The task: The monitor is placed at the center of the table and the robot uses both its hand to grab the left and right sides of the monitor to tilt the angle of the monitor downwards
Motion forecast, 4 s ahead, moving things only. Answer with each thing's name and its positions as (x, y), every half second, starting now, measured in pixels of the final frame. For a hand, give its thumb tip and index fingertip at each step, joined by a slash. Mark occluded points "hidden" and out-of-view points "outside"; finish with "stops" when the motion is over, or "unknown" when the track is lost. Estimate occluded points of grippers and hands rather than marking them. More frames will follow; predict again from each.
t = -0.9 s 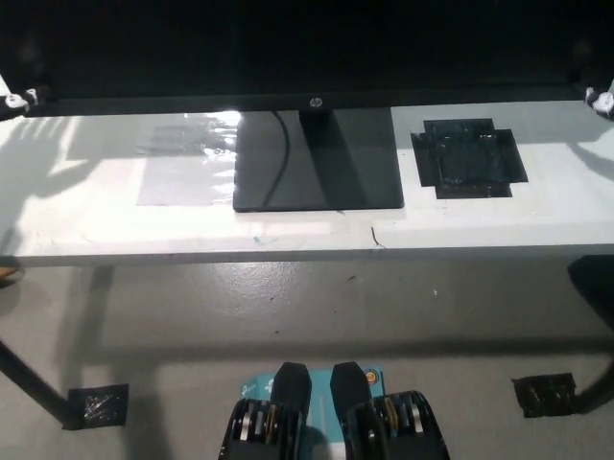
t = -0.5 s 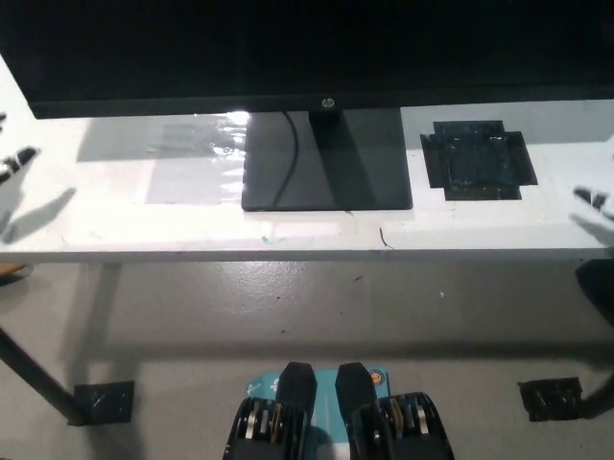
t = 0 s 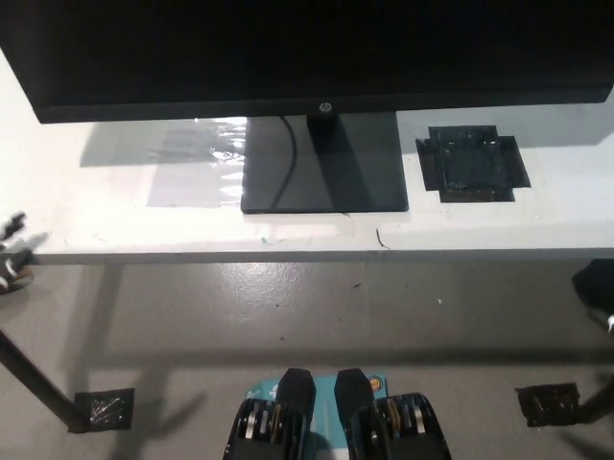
left robot hand: (29, 254)/(23, 215) (159, 367)/(177, 290) (202, 367)/(209, 314) (201, 355)/(207, 307) (207, 355)/(208, 306) (215, 358)/(211, 308) (212, 363)/(220, 318) stops
right robot hand: (590, 314)/(612, 225) (483, 363)/(552, 246) (413, 362)/(470, 281) (412, 357)/(464, 287) (408, 360)/(460, 285) (400, 360)/(450, 285) (392, 366)/(439, 289) (390, 370)/(437, 290) (390, 371)/(436, 290)

